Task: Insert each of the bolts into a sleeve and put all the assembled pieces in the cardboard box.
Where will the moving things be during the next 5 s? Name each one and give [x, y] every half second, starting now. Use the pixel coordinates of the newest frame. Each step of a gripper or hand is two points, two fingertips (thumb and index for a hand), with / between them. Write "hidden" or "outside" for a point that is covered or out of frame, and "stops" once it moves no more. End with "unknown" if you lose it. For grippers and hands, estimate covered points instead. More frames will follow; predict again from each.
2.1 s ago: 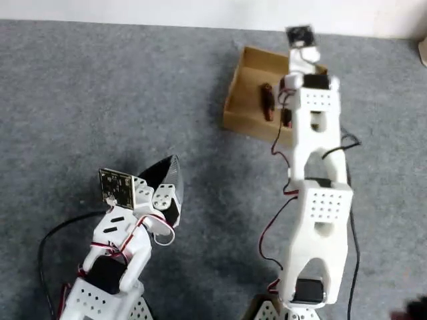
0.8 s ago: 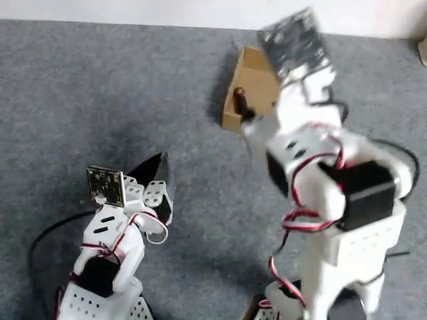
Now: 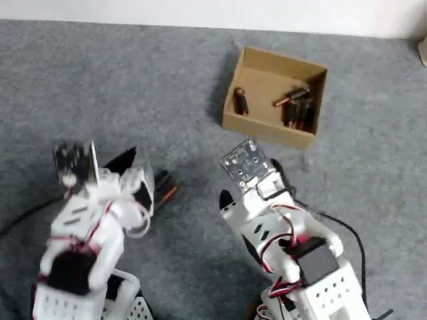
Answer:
copper bolt: [157, 204] [157, 204] [157, 204] [157, 204] [157, 204] [157, 204] [157, 204] [157, 204] [154, 203] [145, 193] [111, 182]
left gripper: [135, 147]/[144, 146] [143, 164]/[153, 163] [149, 170]/[159, 170] [148, 174]/[159, 175] [147, 198]/[154, 205] [141, 204]/[150, 213] [142, 205]/[150, 213] [144, 208]/[151, 214] [141, 207]/[147, 213] [131, 191]/[131, 197] [97, 183]/[100, 189]
right gripper: [224, 190]/[273, 159] [222, 210]/[264, 181] [222, 212]/[263, 185] stops

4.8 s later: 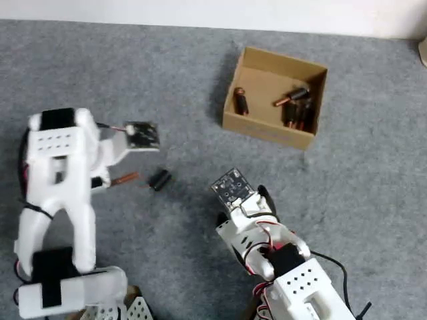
copper bolt: [118, 181] [101, 183] [105, 185] [106, 185] [101, 188] [105, 187] [105, 188] stops
left gripper: [103, 182]/[105, 189] [89, 185]/[92, 191] [83, 181]/[90, 197] [84, 170]/[100, 161] [100, 196]/[111, 174] [100, 199]/[101, 184] [98, 196]/[99, 186] stops
right gripper: [221, 213]/[261, 185] [221, 213]/[261, 185] [220, 214]/[260, 185] [220, 214]/[260, 185] [220, 214]/[260, 185] [220, 214]/[260, 185] [220, 214]/[260, 185] [207, 214]/[247, 184] [175, 215]/[214, 181] [147, 194]/[180, 173] [150, 187]/[176, 175]

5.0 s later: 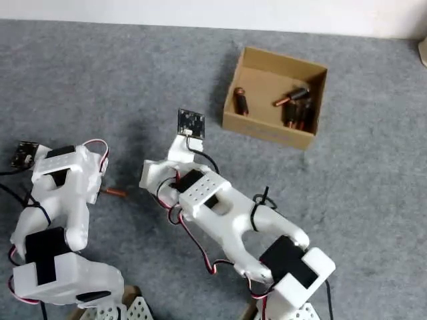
copper bolt: [105, 190] [105, 190] [105, 190] [102, 194] [100, 198] [96, 156] [122, 109] [170, 117] [191, 132] [193, 143] [195, 148]
black sleeve: hidden hidden hidden hidden hidden [192, 166] [206, 174] [206, 177] [207, 177] [209, 176] [207, 179]
left gripper: [97, 194]/[100, 186] [97, 194]/[99, 186] [97, 194]/[99, 186] [95, 197]/[98, 189] [93, 200]/[97, 192] [90, 156]/[97, 150] [118, 104]/[130, 102] [169, 110]/[181, 111] [190, 125]/[203, 126] [191, 137]/[204, 135] [192, 141]/[206, 141]
right gripper: [150, 187]/[176, 175] [144, 189]/[169, 175] [151, 187]/[167, 174] [160, 176]/[175, 165] [169, 165]/[183, 155] [183, 162]/[196, 153] [196, 168]/[209, 158] [197, 174]/[209, 161] [198, 175]/[210, 161] [200, 174]/[212, 160] [198, 177]/[210, 163]

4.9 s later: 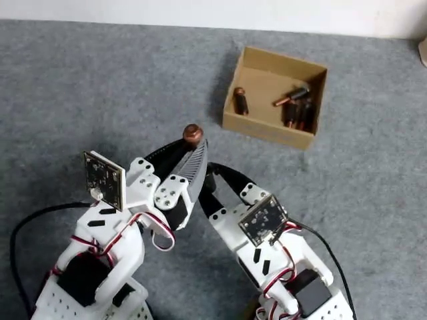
copper bolt: [194, 147] [197, 155] [200, 163] [202, 170] [203, 174] [204, 178] [203, 210] [205, 210] [205, 210] [205, 210] hidden
black sleeve: [207, 179] [207, 179] [206, 180] [206, 180] [207, 181] [207, 182] [208, 207] [206, 213] [206, 213] [206, 213] hidden
left gripper: [192, 140]/[206, 139] [190, 144]/[209, 148] [189, 149]/[212, 156] [183, 153]/[213, 162] [171, 158]/[209, 165] [159, 162]/[206, 168] [137, 161]/[179, 156] [121, 159]/[163, 150] [121, 152]/[156, 135] stops
right gripper: [198, 177]/[210, 163] [198, 177]/[211, 164] [199, 178]/[212, 164] [199, 178]/[213, 165] [199, 179]/[212, 165] [199, 179]/[211, 165] [217, 159]/[224, 156] [237, 145]/[242, 144] [211, 193]/[219, 187] [206, 215]/[216, 207] [203, 219]/[217, 208]

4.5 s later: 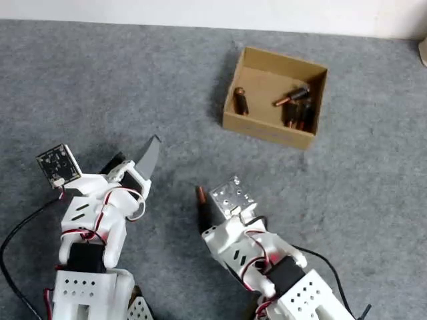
copper bolt: [205, 210] hidden hidden hidden [204, 210] hidden hidden hidden hidden hidden [272, 99]
right gripper: [206, 215]/[216, 207] [203, 219]/[217, 208] [200, 222]/[217, 209] [199, 224]/[217, 209] [200, 218]/[214, 209] [208, 203]/[220, 195] [226, 173]/[239, 166] [248, 141]/[261, 136] [270, 108]/[284, 105] [277, 98]/[293, 95] [275, 100]/[295, 97]
human hand: outside outside outside outside outside outside outside outside [365, 317]/[374, 305] [349, 317]/[367, 302] [325, 317]/[358, 298]

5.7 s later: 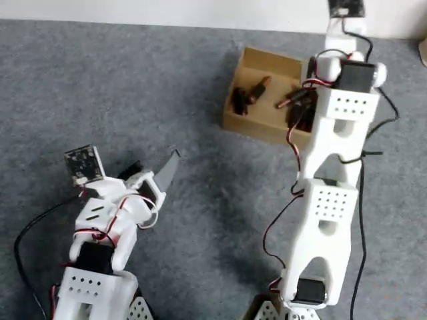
left gripper: [139, 161]/[176, 150] [161, 174]/[200, 175] [162, 186]/[200, 185] [162, 199]/[201, 196] [161, 207]/[187, 205] [151, 206]/[168, 203] [148, 211]/[159, 213] [145, 221]/[155, 224] [143, 225]/[153, 228] stops
right gripper: [311, 75]/[338, 75] [336, 67]/[386, 67] [324, 112]/[371, 112] [312, 156]/[356, 156] [302, 191]/[343, 192] [294, 199]/[319, 199] [292, 202]/[311, 205] [291, 207]/[306, 210] [289, 217]/[303, 219] [288, 225]/[301, 226] [288, 225]/[301, 226]

